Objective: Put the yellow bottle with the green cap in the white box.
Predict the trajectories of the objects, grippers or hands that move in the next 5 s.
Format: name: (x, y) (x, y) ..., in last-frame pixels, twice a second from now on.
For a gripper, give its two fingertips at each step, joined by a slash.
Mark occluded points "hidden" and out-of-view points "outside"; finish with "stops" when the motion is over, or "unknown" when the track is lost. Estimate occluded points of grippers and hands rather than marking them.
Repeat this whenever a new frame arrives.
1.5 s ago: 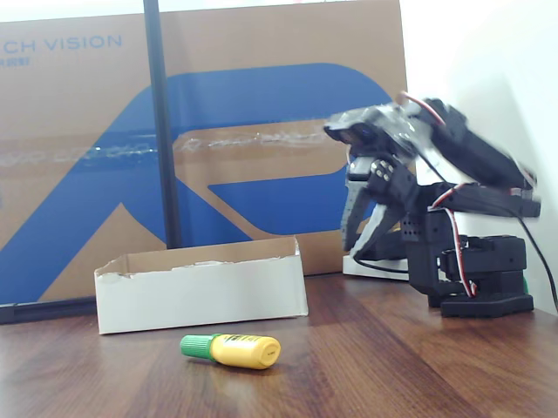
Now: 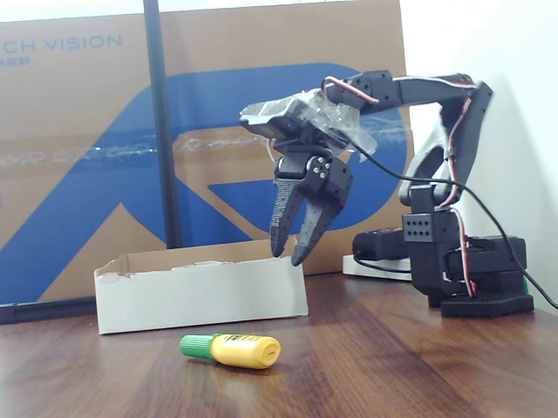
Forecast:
yellow bottle with green cap: (232, 350) (232, 350) (228, 352) (224, 353) (220, 355) stops
black robot gripper: (276, 256)/(295, 265) (236, 292)/(272, 303) (225, 311)/(266, 319) (221, 326)/(265, 329) (216, 341)/(263, 340) (233, 338)/(278, 338) (249, 336)/(292, 337) (247, 333)/(287, 331) (244, 331)/(281, 326) (240, 330)/(276, 323) (230, 337)/(269, 329)

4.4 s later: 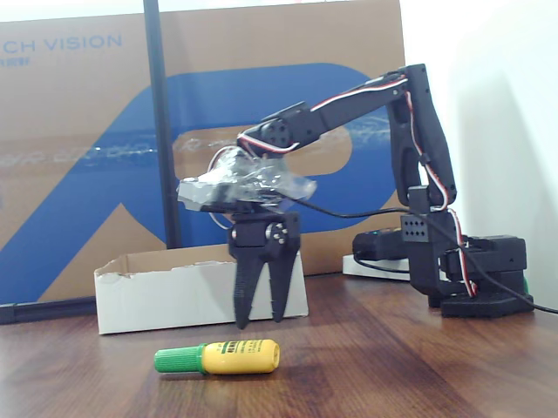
yellow bottle with green cap: (220, 358) (220, 358) (220, 357) (221, 356) (214, 355) (202, 355) (195, 354) (195, 354) (194, 354) (194, 357) (194, 360)
black robot gripper: (242, 328)/(277, 321) (232, 336)/(270, 328) (229, 346)/(268, 335) (236, 358)/(273, 342) (232, 359)/(268, 343) (221, 351)/(258, 341) (215, 343)/(246, 337) (216, 333)/(235, 332) (216, 323)/(223, 326) (222, 336)/(230, 337) (228, 348)/(236, 347)

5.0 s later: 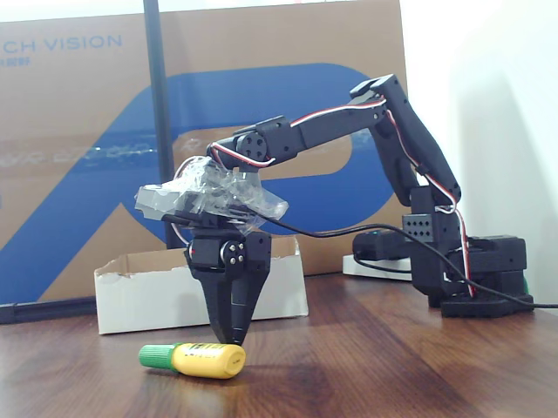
black robot gripper: (228, 348)/(236, 347) (223, 354)/(231, 354) (219, 359)/(226, 361) (214, 349)/(221, 351) (210, 327)/(216, 331) (204, 312)/(211, 316) (189, 322)/(208, 325) (174, 331)/(204, 334) (163, 338)/(203, 340) (168, 336)/(208, 337) (173, 333)/(214, 335)

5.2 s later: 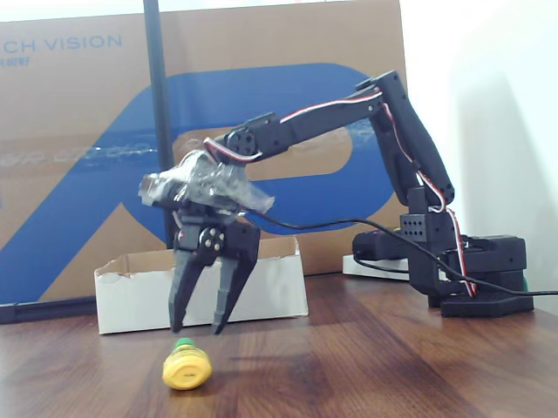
yellow bottle with green cap: (187, 365) (187, 365) (187, 365) (187, 365) (187, 365) (187, 365) (192, 365) (202, 364) (229, 358) (257, 352) (257, 352)
black robot gripper: (175, 332)/(216, 334) (184, 332)/(226, 334) (192, 333)/(237, 334) (191, 336)/(236, 336) (183, 340)/(227, 340) (175, 344)/(219, 344) (181, 350)/(225, 349) (190, 354)/(232, 352) (196, 351)/(234, 348) (202, 347)/(235, 344) (210, 324)/(243, 323)

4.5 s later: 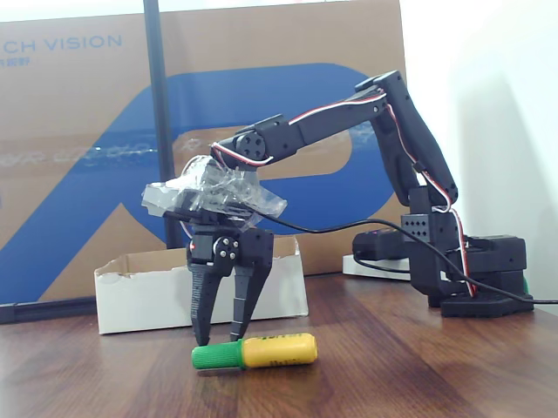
yellow bottle with green cap: (257, 352) (257, 352) (257, 352) (257, 352) (257, 352) (258, 352) (266, 339) (260, 319) hidden hidden hidden
black robot gripper: (202, 347)/(235, 344) (210, 324)/(243, 323) (232, 326)/(263, 322) (257, 334)/(286, 327) (262, 343)/(295, 334) (272, 353)/(303, 342) (287, 355)/(301, 348) (284, 347)/(296, 342) (268, 323)/(285, 321) (248, 290)/(270, 294) (227, 257)/(254, 266)

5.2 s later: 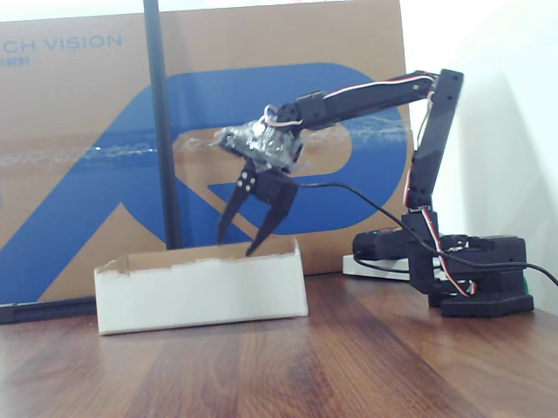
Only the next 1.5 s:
black robot gripper: (219, 244)/(248, 255) (256, 244)/(270, 251) (291, 257)/(297, 263) (317, 285)/(323, 290)

